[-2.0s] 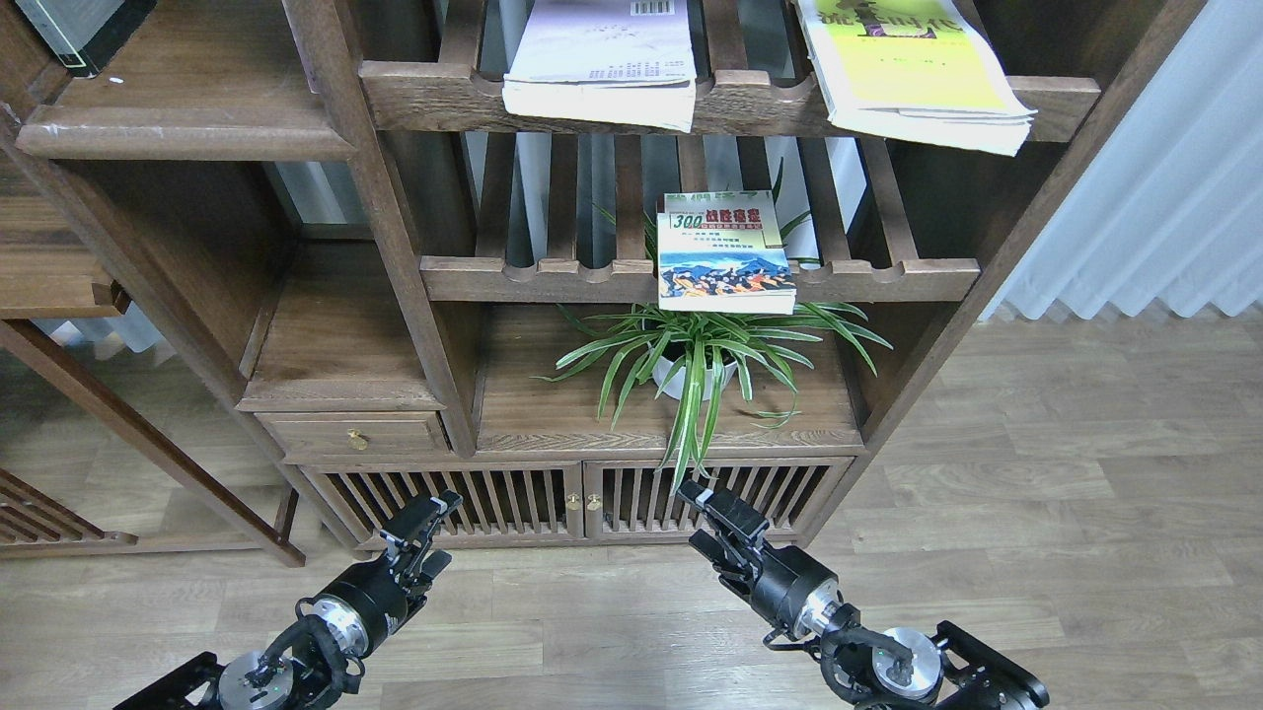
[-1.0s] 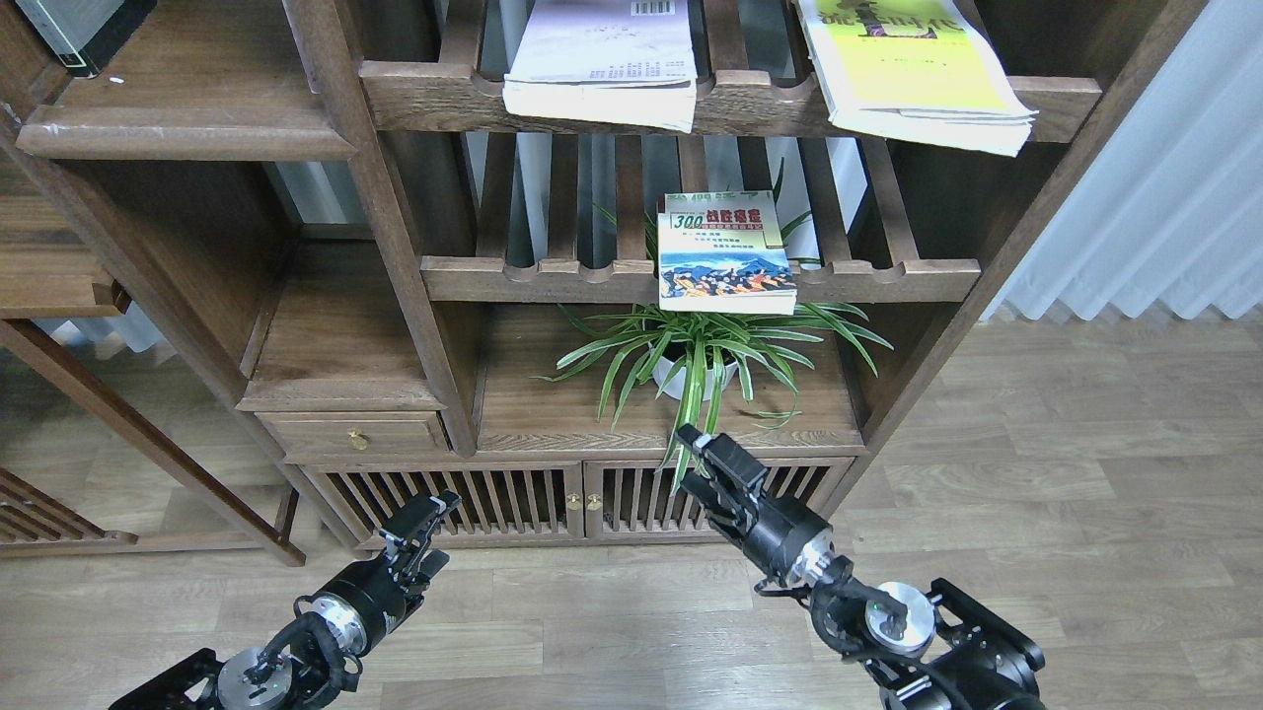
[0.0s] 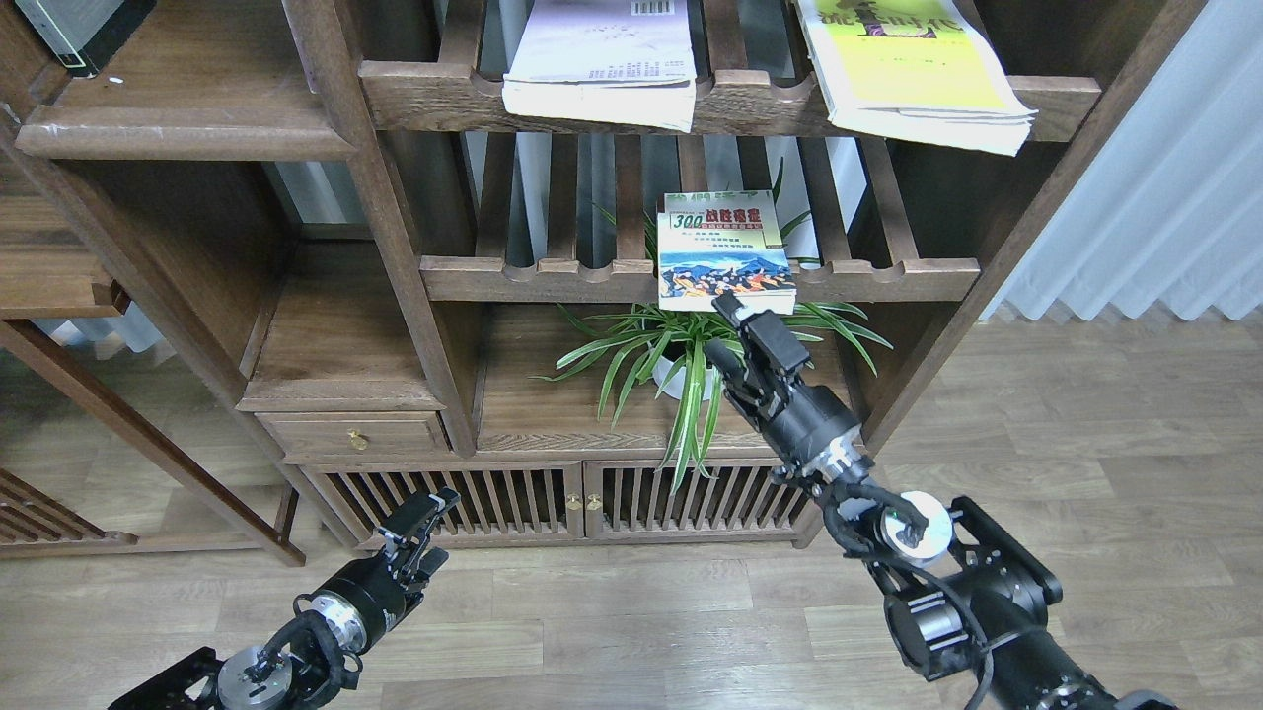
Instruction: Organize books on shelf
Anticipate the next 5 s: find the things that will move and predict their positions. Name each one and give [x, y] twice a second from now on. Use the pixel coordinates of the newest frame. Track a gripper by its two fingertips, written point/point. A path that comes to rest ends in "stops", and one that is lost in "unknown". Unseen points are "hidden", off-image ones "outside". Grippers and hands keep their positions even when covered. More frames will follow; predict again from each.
white book with blue mountain cover: [724, 250] [724, 250] [724, 250] [724, 250] [724, 250] [719, 244] [725, 275] [719, 311] [680, 375] [629, 393] [616, 412]
robot's left gripper: [433, 510]/[493, 546] [432, 511]/[492, 547] [432, 510]/[491, 545] [432, 509]/[492, 544] [431, 508]/[491, 543] [433, 510]/[493, 547] [434, 511]/[494, 547] [494, 447]/[553, 490] [543, 427]/[599, 479] [564, 412]/[620, 468] [565, 429]/[621, 485]
robot's right gripper: [742, 290]/[677, 329] [743, 311]/[681, 348] [749, 298]/[689, 333] [755, 270]/[695, 304] [751, 263]/[714, 283] [746, 253]/[744, 255] [748, 296]/[746, 297] [736, 356]/[735, 358] [706, 399]/[704, 400] [656, 415]/[655, 416] [644, 428]/[642, 429]

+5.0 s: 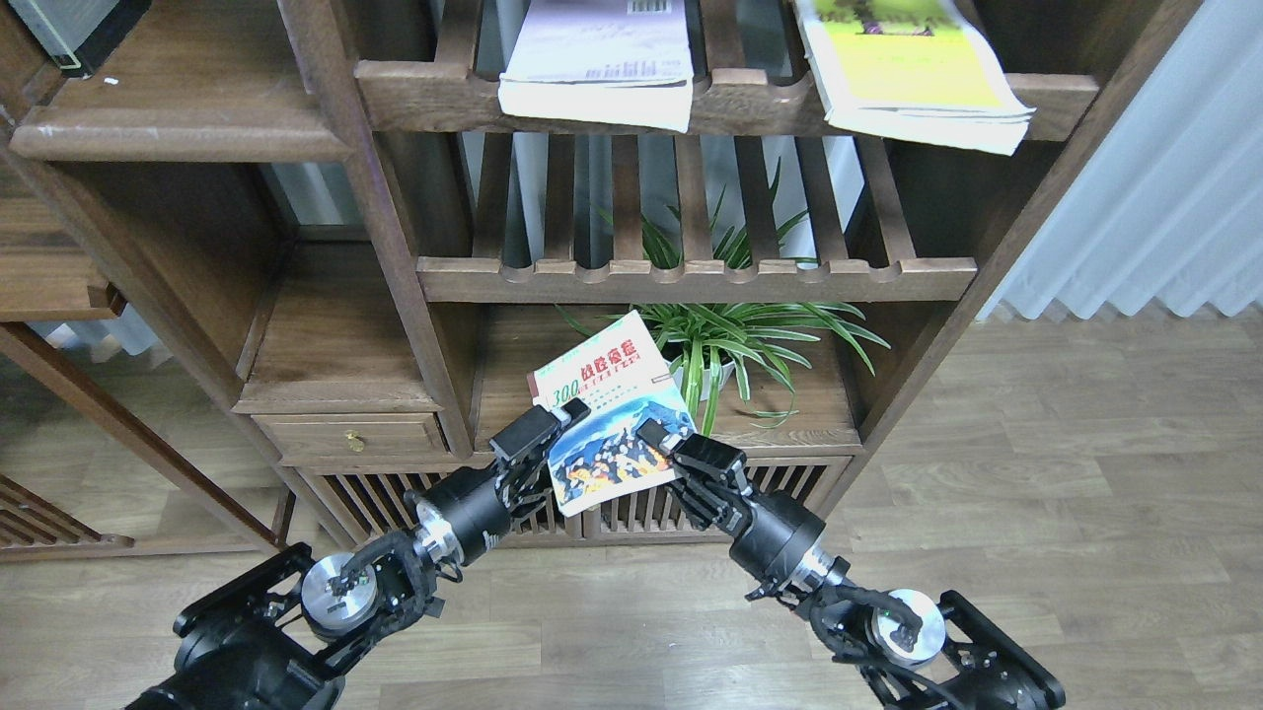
white book with blue mountain cover: [616, 412] [619, 423] [611, 442] [604, 450] [602, 456] [612, 474] [625, 504] [435, 478] [290, 382] [164, 263] [21, 120]
robot's left gripper: [565, 429]/[621, 485] [562, 440]/[617, 496] [572, 435]/[618, 480] [578, 430]/[594, 443] [581, 442]/[582, 442] [598, 455]/[600, 457] [582, 483]/[583, 486] [401, 442]/[403, 445] [260, 328]/[263, 333] [137, 211]/[141, 218] outside
robot's right gripper: [644, 428]/[642, 429] [641, 438]/[639, 440] [635, 462]/[633, 464] [633, 467]/[631, 469] [636, 464]/[628, 473] [706, 473]/[656, 528] [743, 500]/[692, 548] stops

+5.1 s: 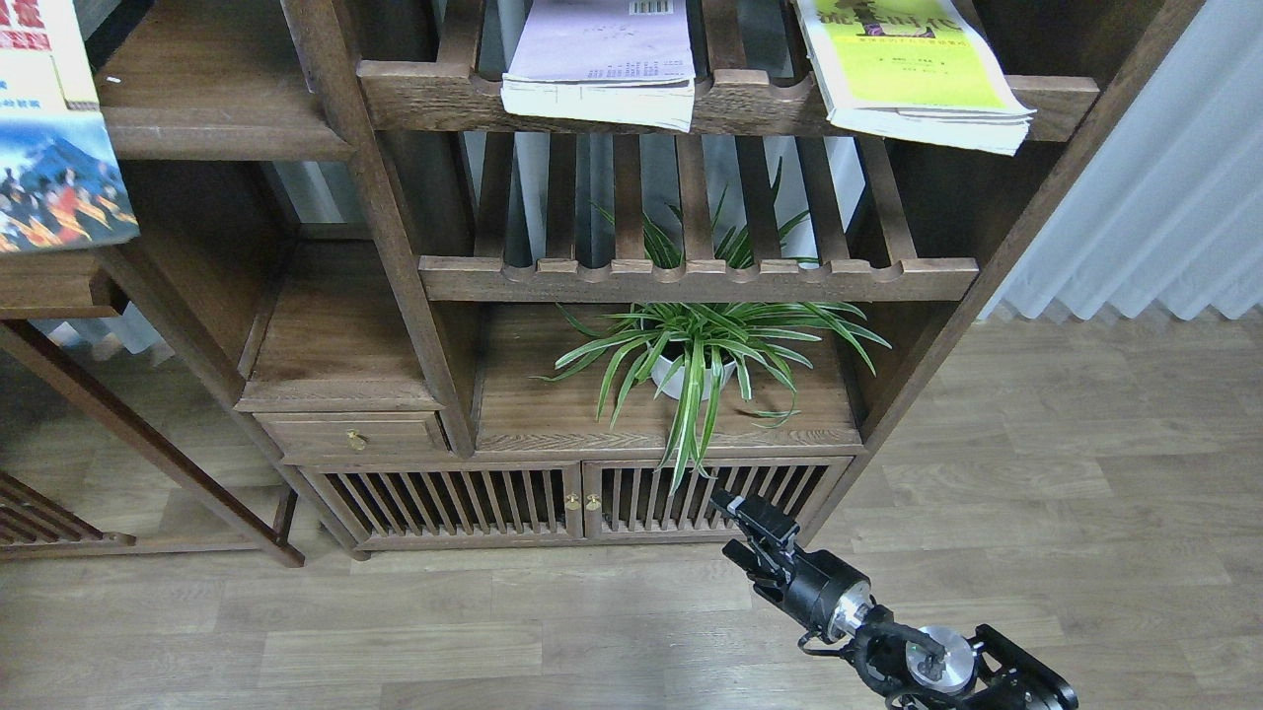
white book with blue mountain cover: [0, 99] [31, 16] [67, 3] [80, 1] [102, 5] [160, 29] [199, 71] stops
robot's left gripper: outside outside outside outside outside outside outside outside outside/[256, 84] [435, 118]/[485, 215] [520, 409]/[569, 476]
robot's right gripper: [748, 501]/[697, 548] [747, 499]/[696, 547] [747, 497]/[696, 545] [746, 496]/[695, 544] [746, 498]/[695, 545] [747, 496]/[695, 544] [746, 496]/[695, 543] [746, 497]/[695, 544] [747, 495]/[695, 542] [745, 491]/[693, 538] [723, 425]/[668, 475]

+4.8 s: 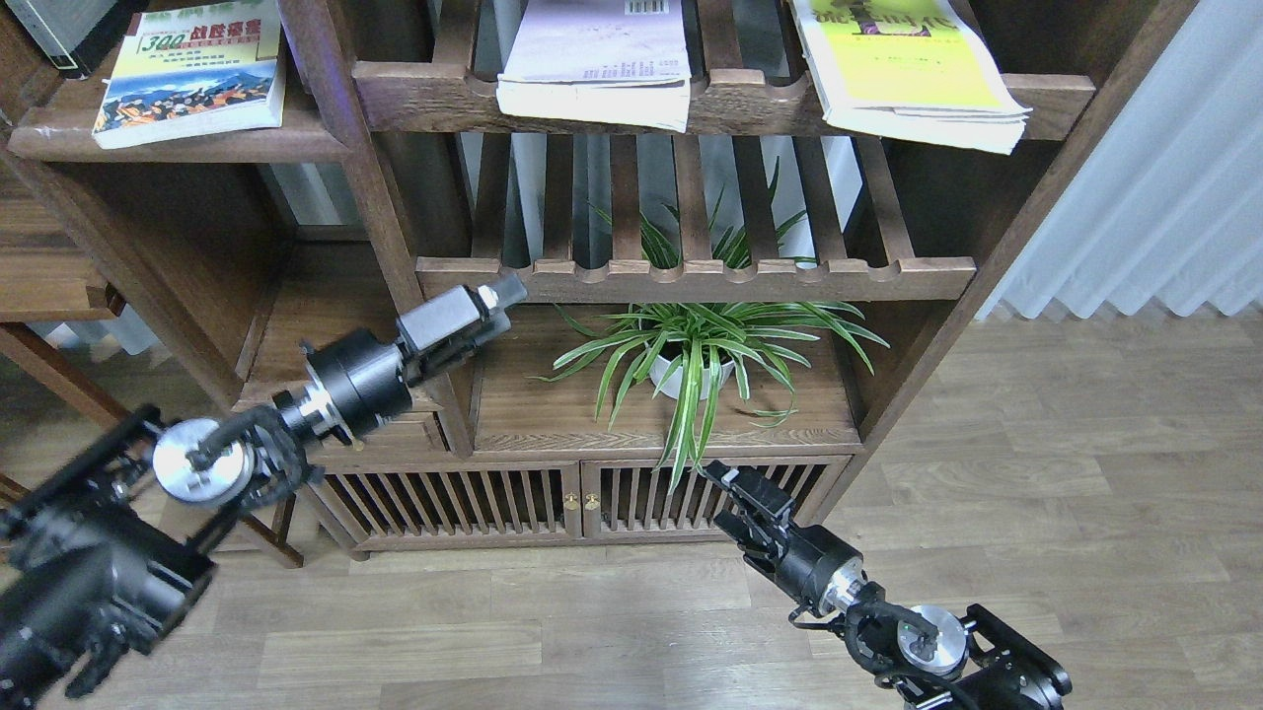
yellow book: [906, 51] [906, 51] [906, 51] [906, 51] [906, 51] [906, 51] [906, 36] [958, 35] [1011, 34] [1070, 42] [1095, 120]
robot's left gripper: [515, 315]/[561, 391] [500, 544]/[553, 599] [496, 598]/[549, 652] [494, 604]/[548, 657] [490, 608]/[544, 660] [492, 608]/[546, 660] [482, 593]/[538, 642] [481, 595]/[536, 644] [479, 590]/[535, 638] [482, 553]/[538, 601] [506, 467]/[560, 519]
robot's right gripper: [738, 461]/[685, 508] [717, 340]/[657, 390] [815, 249]/[747, 295] [873, 187]/[798, 232] [899, 151]/[819, 199] [913, 113]/[833, 157] [954, 34]/[881, 68] [926, 38]/[923, 39] [967, 39]/[965, 40] [1080, 74]/[1077, 76] [1150, 168]/[1147, 169]

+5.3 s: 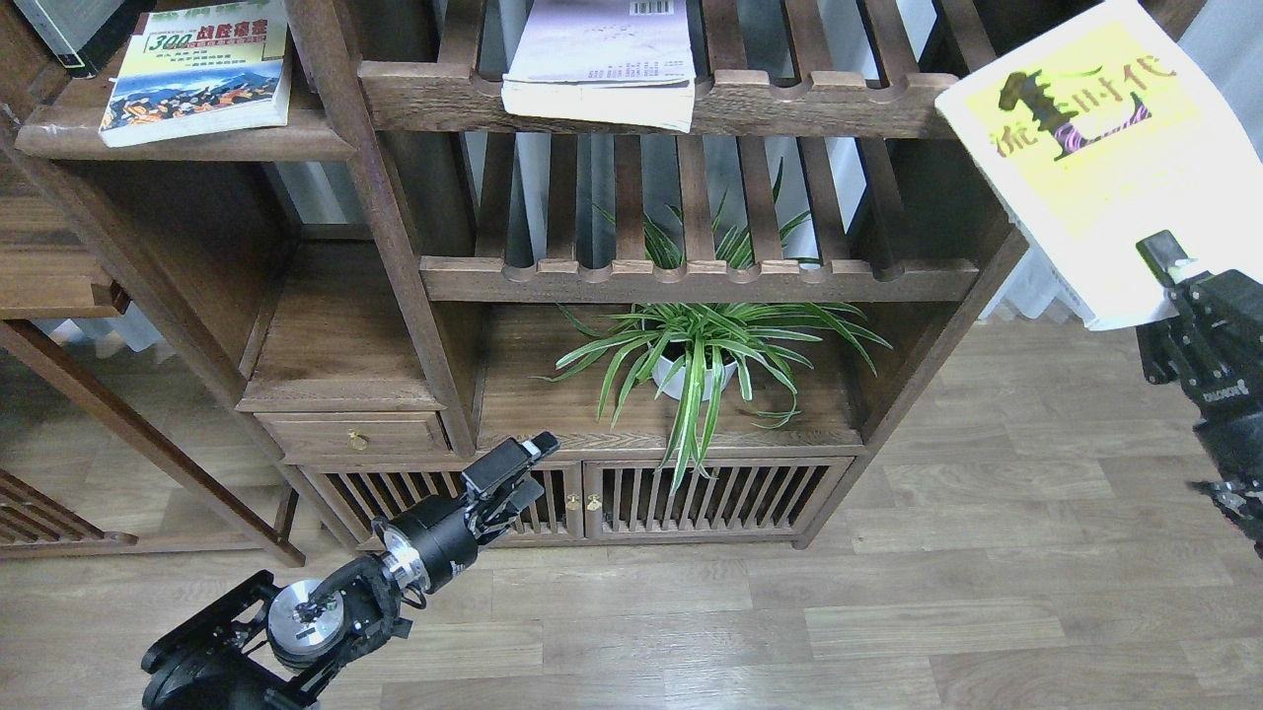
yellow book: [1109, 162] [1091, 244] [967, 337] [852, 340] [753, 339] [692, 347] [662, 343] [652, 345] [657, 410] [530, 434] [351, 329]
robot's left gripper: [538, 439]/[590, 498] [607, 403]/[656, 474] [655, 384]/[706, 464] [642, 355]/[699, 430] [637, 330]/[697, 405] [618, 299]/[677, 362] [644, 322]/[647, 325] [634, 315]/[637, 317] [689, 389]/[692, 394] [531, 395]/[534, 402] [342, 294]/[347, 301]
robot's right gripper: [1142, 239]/[1139, 240] [1114, 323]/[1112, 324] [966, 385]/[965, 385] [872, 362]/[871, 362] [779, 370]/[778, 371] [692, 391]/[692, 391] [678, 394]/[677, 395] [725, 397]/[667, 447] [742, 462]/[684, 510] [738, 456]/[682, 504] [738, 442]/[682, 490]

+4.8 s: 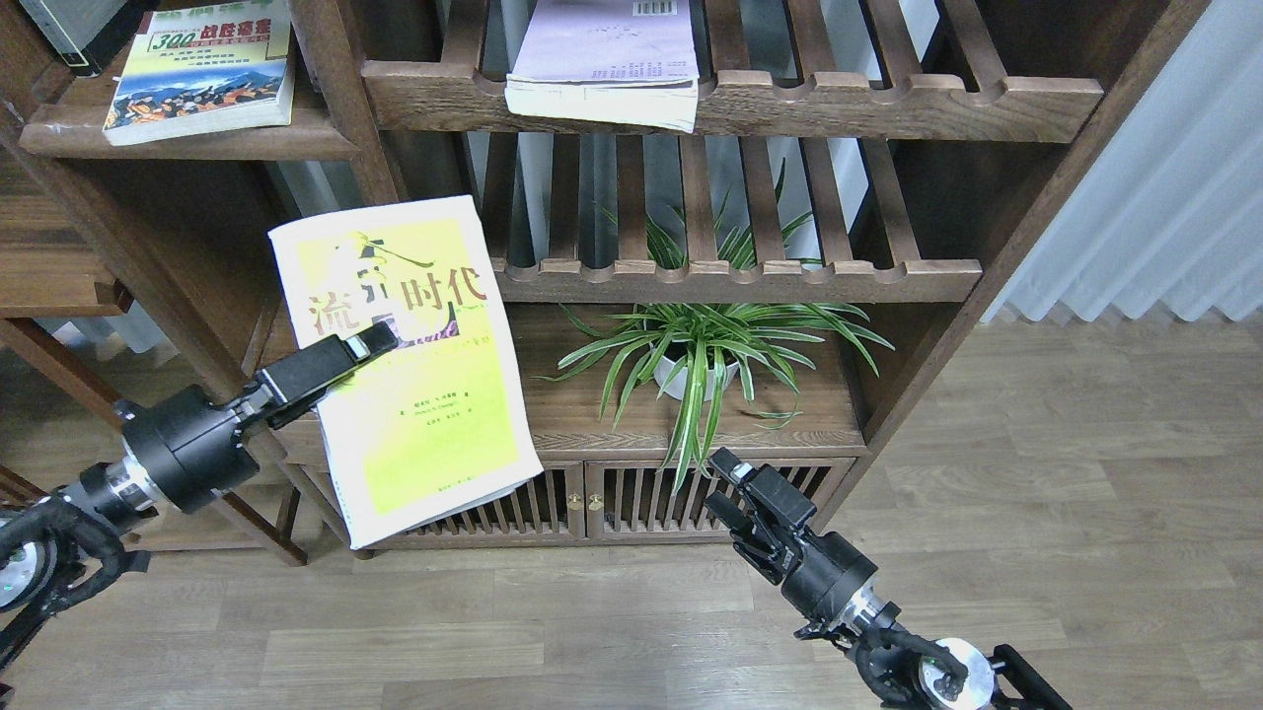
yellow book: [407, 367] [269, 273] [143, 172] [67, 121] [3, 6] [52, 0] [110, 0] [153, 0] [168, 45] [158, 48] [152, 49]
robot's left gripper: [394, 330]/[398, 336] [275, 239]/[280, 246] [125, 125]/[134, 134] [3, 56]/[11, 62] outside outside outside outside outside outside outside
robot's right gripper: [739, 450]/[683, 498] [739, 438]/[683, 485] [740, 433]/[685, 480] [739, 429]/[685, 476] [739, 429]/[684, 476] [738, 421]/[683, 468] [739, 421]/[684, 468] [737, 406]/[681, 453] stops

